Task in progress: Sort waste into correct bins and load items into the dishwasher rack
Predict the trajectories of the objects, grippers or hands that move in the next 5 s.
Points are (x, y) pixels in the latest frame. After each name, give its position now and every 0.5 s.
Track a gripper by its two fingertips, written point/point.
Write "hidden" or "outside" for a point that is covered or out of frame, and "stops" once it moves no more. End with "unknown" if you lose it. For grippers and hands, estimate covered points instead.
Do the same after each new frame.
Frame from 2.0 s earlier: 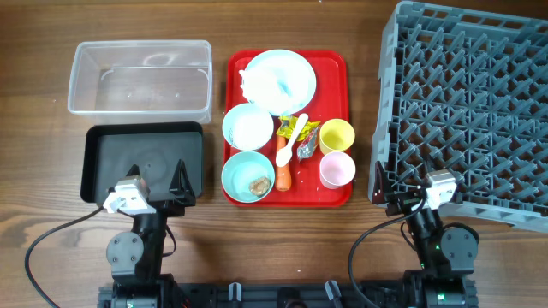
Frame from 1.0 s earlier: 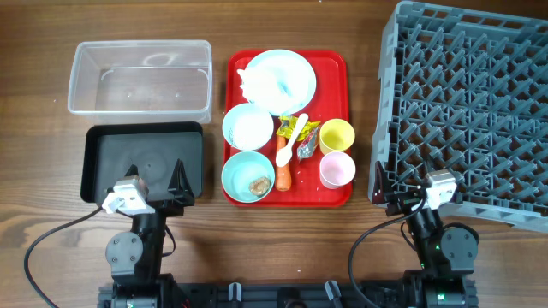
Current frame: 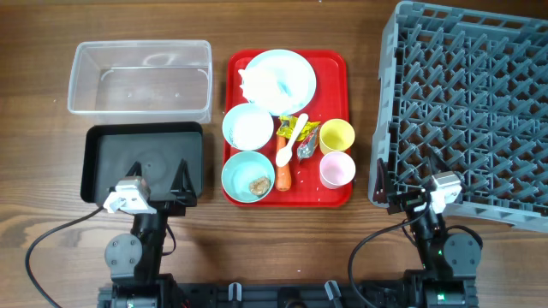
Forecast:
crumpled white napkin: (262, 89) (262, 89) (262, 89) (262, 90) (246, 92) (204, 95) (163, 98) (152, 97) stops
red and silver wrapper: (308, 144) (308, 144) (308, 144) (308, 144) (308, 144) (308, 144) (308, 144) (308, 144) (308, 144) (306, 145) (300, 129)
robot's left gripper: (139, 163)/(182, 160) (154, 145)/(198, 154) (237, 48)/(278, 64) (265, 91)/(281, 93) (229, 41)/(229, 41) (138, 73)/(181, 61) (157, 74)/(188, 52) (245, 93)/(278, 97) (286, 133)/(311, 145) (305, 140)/(306, 141) (299, 118)/(299, 118)
robot's right gripper: (380, 159)/(425, 149) (380, 151)/(428, 134) (367, 104)/(407, 95) (362, 114)/(400, 109) (362, 114)/(400, 109) (362, 114)/(400, 109) (362, 114)/(400, 109) (360, 111)/(397, 108) (400, 96)/(439, 101) stops

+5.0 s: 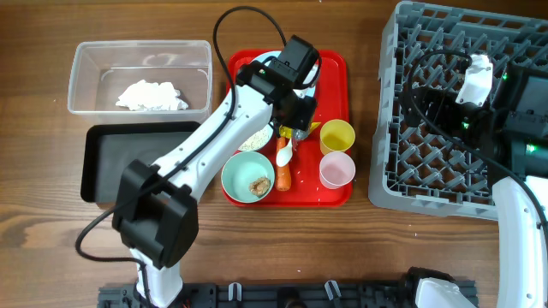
red and silver wrapper: (300, 129) (234, 122) (238, 127) (242, 132) (227, 119) (209, 100) (190, 82) stops
light blue bowl: (247, 127) (247, 127) (247, 127) (247, 127) (247, 127) (247, 127) (247, 127) (251, 127) (206, 145) (166, 153) (152, 130)
white rice: (249, 133) (249, 133) (249, 133) (249, 133) (249, 133) (249, 133) (249, 133) (253, 135) (203, 153) (161, 167) (148, 168)
white plastic spoon: (291, 141) (291, 141) (291, 141) (291, 141) (291, 141) (291, 141) (291, 141) (299, 143) (303, 143) stops
robot's left gripper: (299, 118)/(299, 118) (199, 59)/(199, 59) (230, 108)/(256, 107) (242, 131)/(246, 130) (229, 92)/(230, 92) (160, 73)/(200, 61) (260, 128)/(290, 135) (276, 134)/(276, 134) (226, 122)/(227, 122) (174, 143)/(175, 143) (143, 114)/(143, 114)

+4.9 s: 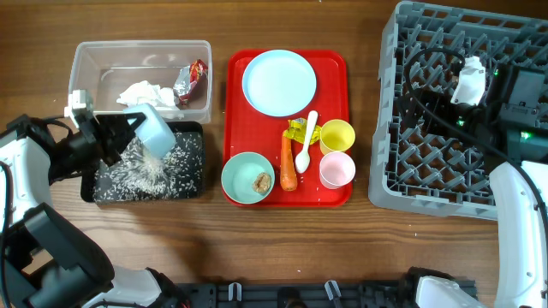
light blue bowl: (152, 130) (155, 130) (170, 128) (236, 106) (248, 123) stops
mint green bowl: (247, 178) (247, 178) (247, 178) (247, 178) (247, 178) (247, 178) (219, 168) (171, 152) (159, 140) (172, 130) (235, 164)
brown food scrap: (262, 182) (262, 182) (262, 182) (262, 182) (262, 182) (262, 182) (228, 174) (172, 160) (158, 160) (172, 169) hidden
robot's left gripper: (144, 116)/(144, 116) (143, 113)/(143, 113) (150, 125)/(150, 125) (272, 109)/(272, 109) (264, 128)/(280, 132) (272, 157)/(294, 164) (270, 178)/(270, 178) (184, 118)/(184, 118) (168, 133)/(168, 133) (165, 125)/(165, 125) (259, 164)/(259, 164)

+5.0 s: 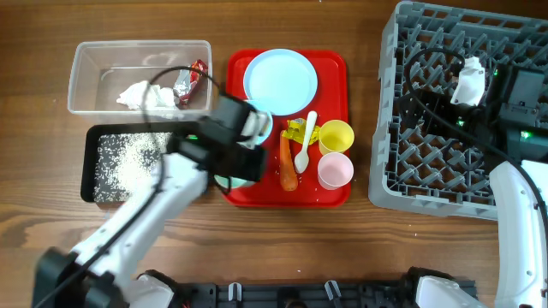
mint green bowl: (235, 164) (244, 174) stops
orange carrot: (288, 163) (291, 163) (289, 164) (287, 165) (285, 165) (267, 143) (162, 160) (140, 168) (144, 170) stops
robot's left gripper: (259, 164)/(259, 164) (257, 181)/(280, 188) (275, 147)/(307, 155) (275, 158)/(301, 164) (284, 159)/(293, 161) (286, 133)/(292, 134) (142, 148)/(148, 145) (134, 176)/(145, 167) (124, 166)/(148, 148) (193, 138)/(233, 130) (216, 133)/(258, 129)
robot's right gripper: (398, 102)/(436, 110) (398, 102)/(436, 110) (396, 103)/(432, 113) (396, 103)/(432, 113) (396, 103)/(432, 113) (396, 103)/(432, 113) (396, 103)/(432, 113) (396, 102)/(432, 113) (390, 102)/(425, 110) (368, 92)/(416, 91) (322, 114)/(355, 110)

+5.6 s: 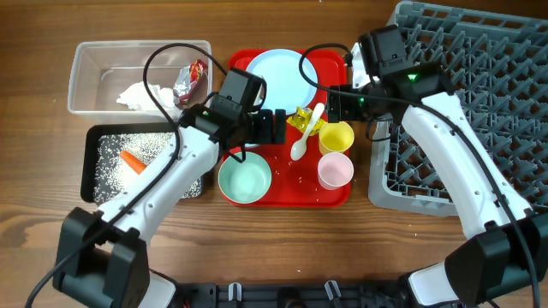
yellow cup: (337, 137) (337, 137) (333, 138) (322, 120) (311, 102) (300, 85) (298, 77) (296, 77) (304, 74) (350, 78) (415, 132)
robot's left gripper: (245, 127)/(285, 127) (292, 124)/(329, 131) (317, 135)/(323, 136) (305, 106)/(305, 106) (281, 84)/(281, 84) (281, 81)/(281, 81) (280, 80)/(280, 80) (280, 81)/(280, 81) (276, 81)/(282, 79) (262, 95)/(278, 83) (229, 125)/(265, 112)
robot's right gripper: (327, 109)/(361, 108) (360, 91)/(391, 99) (376, 90)/(406, 100) (371, 90)/(403, 99) (338, 87)/(340, 68) (299, 111)/(303, 94) (298, 96)/(298, 78) (303, 89)/(302, 75) (302, 88)/(305, 76) (348, 77)/(361, 75) (422, 146)/(451, 156)

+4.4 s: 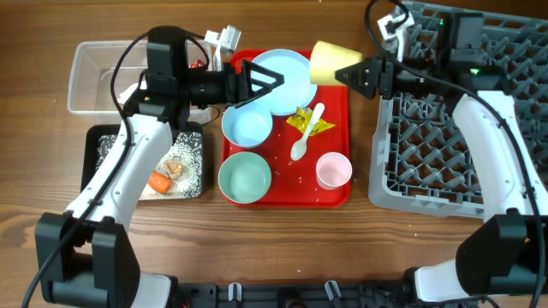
yellow cup: (335, 65) (408, 127) (440, 150) (426, 160) (412, 169) (403, 175) stops
pink cup: (333, 170) (333, 170) (333, 170) (333, 170) (333, 170) (329, 161) (320, 138) (310, 116) (306, 105) (303, 98) (301, 91)
robot's left gripper: (271, 87)/(282, 81) (228, 123)/(262, 108) (228, 141)/(265, 129) (228, 141)/(265, 129) (228, 140)/(265, 130) (300, 153)/(328, 165) (314, 158)/(314, 158) (291, 102)/(291, 102) (286, 88)/(286, 88) stops
robot's right gripper: (339, 75)/(349, 70) (407, 130)/(434, 137) (434, 145)/(463, 157) (407, 167)/(432, 177) (402, 151)/(439, 167) (418, 114)/(461, 128) (415, 112)/(457, 123) (339, 94)/(351, 81) (311, 110)/(315, 93) (297, 119)/(298, 98) (294, 109)/(295, 94)

